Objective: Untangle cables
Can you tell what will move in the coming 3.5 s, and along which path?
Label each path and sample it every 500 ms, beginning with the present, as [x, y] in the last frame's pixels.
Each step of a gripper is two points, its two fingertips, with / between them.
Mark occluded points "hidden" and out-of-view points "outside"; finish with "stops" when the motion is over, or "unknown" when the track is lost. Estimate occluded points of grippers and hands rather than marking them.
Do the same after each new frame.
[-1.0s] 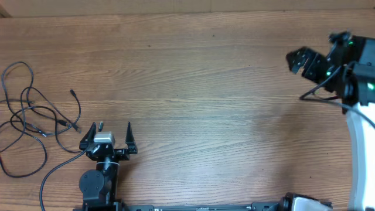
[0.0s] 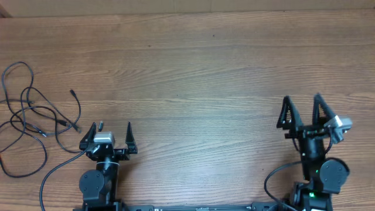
robot's right gripper: [287, 99]/[315, 97] [282, 109]/[307, 113] [282, 114]/[306, 120] [278, 114]/[305, 116] [264, 119]/[295, 112] stops

